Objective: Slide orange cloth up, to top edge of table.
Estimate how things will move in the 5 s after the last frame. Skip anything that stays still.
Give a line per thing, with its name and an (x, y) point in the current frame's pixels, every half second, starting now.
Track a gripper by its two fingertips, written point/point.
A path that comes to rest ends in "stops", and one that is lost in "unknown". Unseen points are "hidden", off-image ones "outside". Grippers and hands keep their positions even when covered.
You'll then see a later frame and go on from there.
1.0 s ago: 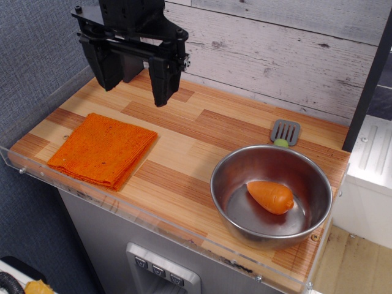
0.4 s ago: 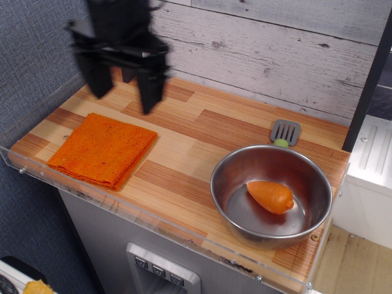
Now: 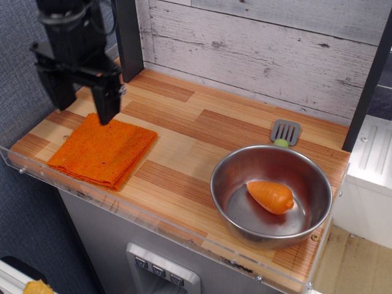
orange cloth: (103, 151) (103, 151) (103, 151) (103, 151) (104, 151) (120, 129) (144, 100) (165, 87) (195, 88) (182, 84) (176, 96)
black robot gripper: (63, 110)/(104, 124) (66, 131)/(103, 146) (73, 147)/(107, 164) (78, 156)/(109, 172) (79, 156)/(109, 172) (97, 133)/(126, 147) (122, 102)/(150, 114) (147, 87)/(175, 98) (181, 84)/(209, 93) (167, 67)/(195, 75) outside

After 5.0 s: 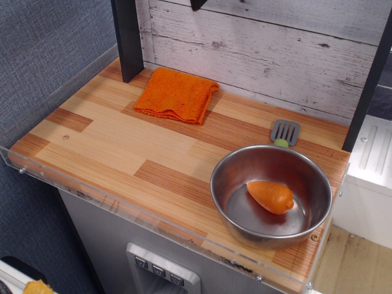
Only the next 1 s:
black robot gripper: outside (146, 46)/(189, 56) (146, 67)/(190, 78)

